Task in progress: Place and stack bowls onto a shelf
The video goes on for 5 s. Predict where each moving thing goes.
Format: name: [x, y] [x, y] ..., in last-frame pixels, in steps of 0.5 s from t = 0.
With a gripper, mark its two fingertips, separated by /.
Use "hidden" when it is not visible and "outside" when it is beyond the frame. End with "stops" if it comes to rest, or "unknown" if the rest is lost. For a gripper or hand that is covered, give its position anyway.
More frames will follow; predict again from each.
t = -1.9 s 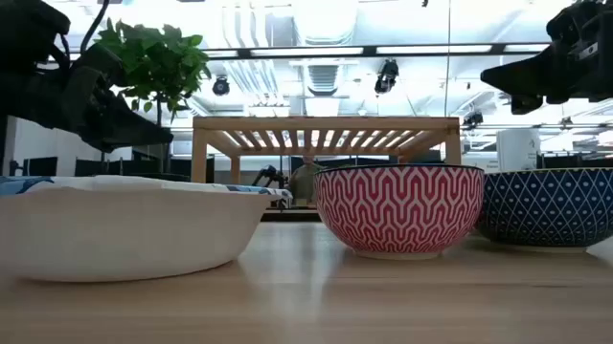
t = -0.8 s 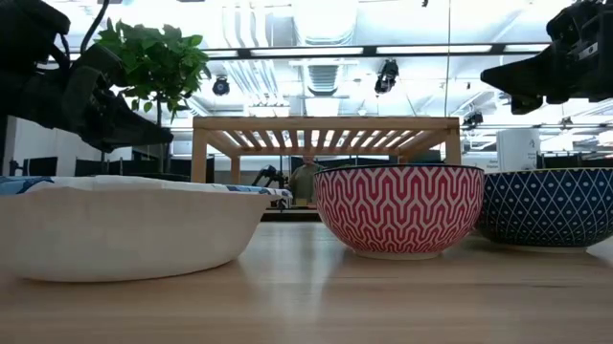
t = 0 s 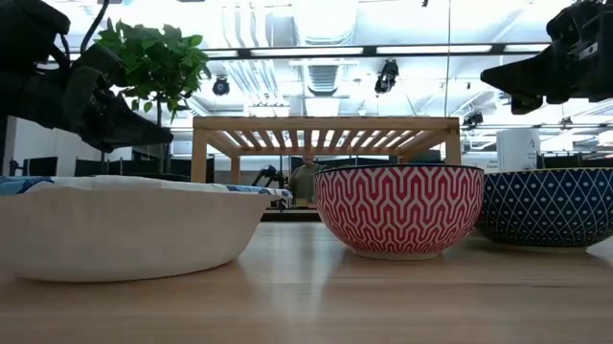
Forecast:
robot's left gripper: [172, 139]/[172, 139] [172, 139]/[172, 139] [172, 139]/[172, 139] [172, 139]/[172, 139] [180, 90]/[180, 90] [179, 39]/[179, 39] [181, 52]/[181, 52] [196, 75]/[196, 75] [275, 24]/[275, 24] [339, 56]/[339, 56] [376, 81]/[379, 78]
robot's right gripper: [482, 88]/[482, 88] [482, 88]/[482, 88] [482, 88]/[482, 88] [482, 88]/[482, 88] [479, 65]/[478, 65] [478, 25]/[478, 25] [468, 23]/[467, 24] [462, 35]/[462, 35] [465, 50]/[464, 50] [472, 41]/[471, 42] outside

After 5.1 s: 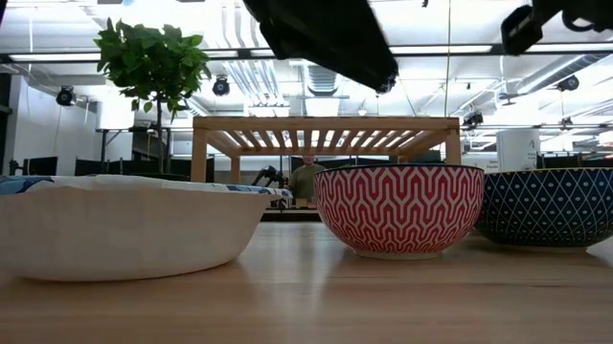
red patterned bowl: [399, 210] [399, 210] [399, 210] [387, 209] [390, 151] [360, 60] [334, 11] [288, 58] [260, 98] [260, 102] [260, 106]
robot's left gripper: [383, 86]/[389, 79] [404, 125]/[424, 115] [403, 185]/[419, 187] [406, 214]/[407, 215] [403, 147]/[403, 147] [352, 58]/[351, 58] [322, 5]/[322, 5] [288, 51]/[288, 51] [266, 95]/[266, 95] [269, 99]/[269, 99] [271, 103]/[272, 103]

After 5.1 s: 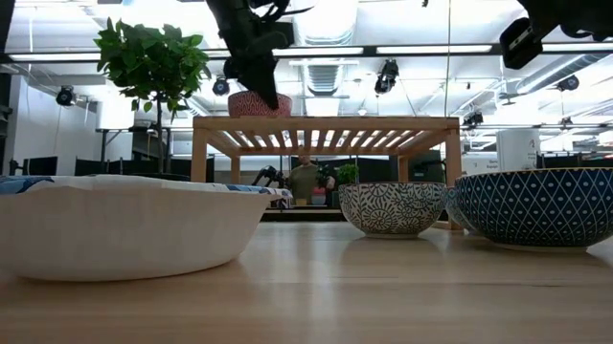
robot's left gripper: [272, 107]/[273, 106] [272, 109]/[274, 108] [271, 105]/[276, 103] [283, 62]/[288, 58] outside outside outside [153, 13]/[147, 5] [150, 18]/[143, 11] stops
robot's right gripper: outside outside outside/[495, 0] [496, 2]/[495, 2] [477, 33]/[477, 33] [438, 54]/[437, 54] [399, 36]/[398, 36] [404, 49]/[404, 49] [443, 97]/[443, 97] [418, 119]/[418, 119] [387, 140]/[389, 141]

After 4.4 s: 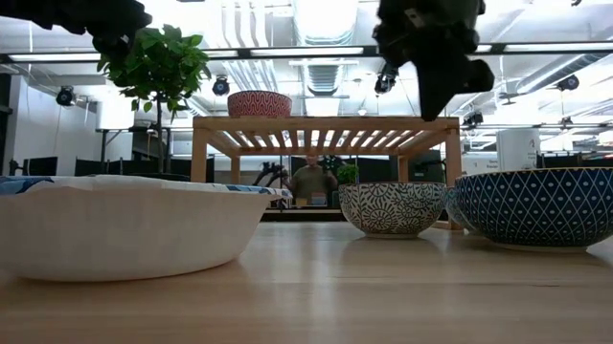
black and white floral bowl: [393, 209] [393, 209] [393, 209] [390, 209] [374, 205] [353, 158] [288, 54] [271, 36] [267, 42] [265, 62] [264, 80]
robot's right gripper: [423, 118]/[423, 118] [393, 132]/[393, 132] [377, 164]/[380, 170] [374, 185]/[373, 187] [366, 204]/[366, 204] [347, 147]/[347, 147] [276, 21]/[276, 21] [270, 10]/[270, 10] [269, 38]/[269, 38] [266, 59]/[266, 59] [265, 83]/[265, 83]

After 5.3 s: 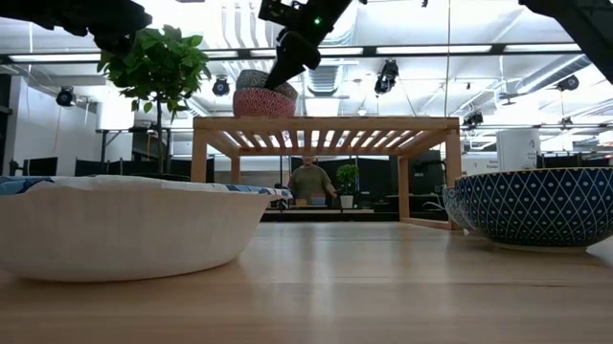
robot's right gripper: [267, 86]/[267, 85] [267, 85]/[267, 83] [268, 74]/[268, 73] [270, 77]/[270, 76] [269, 76]/[270, 76] [269, 75]/[271, 75] [267, 71]/[270, 71] [246, 50]/[250, 52] [229, 53]/[229, 53] [239, 70]/[239, 70] [239, 77]/[239, 77]

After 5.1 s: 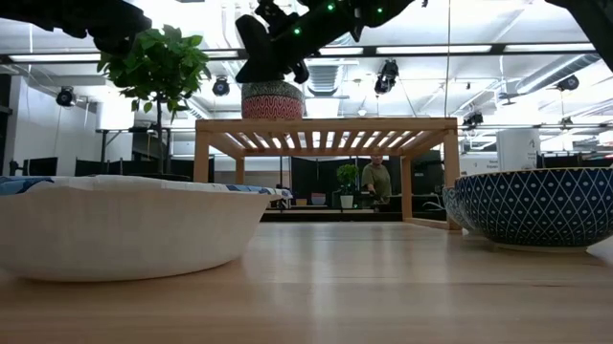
robot's left gripper: [149, 22]/[142, 17] [149, 22]/[142, 17] [149, 22]/[142, 17] [149, 23]/[142, 18] [161, 76]/[160, 71] [123, 169]/[123, 165] [122, 180]/[120, 180] [121, 194]/[117, 197] [138, 163]/[137, 164] [127, 193]/[118, 206] [113, 216]/[107, 224]
robot's right gripper: [240, 77]/[240, 77] [247, 58]/[247, 58] [240, 78]/[240, 78] [247, 34]/[247, 34] outside outside [364, 4]/[364, 4] [369, 18]/[369, 18] [370, 21]/[370, 21] [376, 41]/[376, 41] [376, 40]/[376, 40]

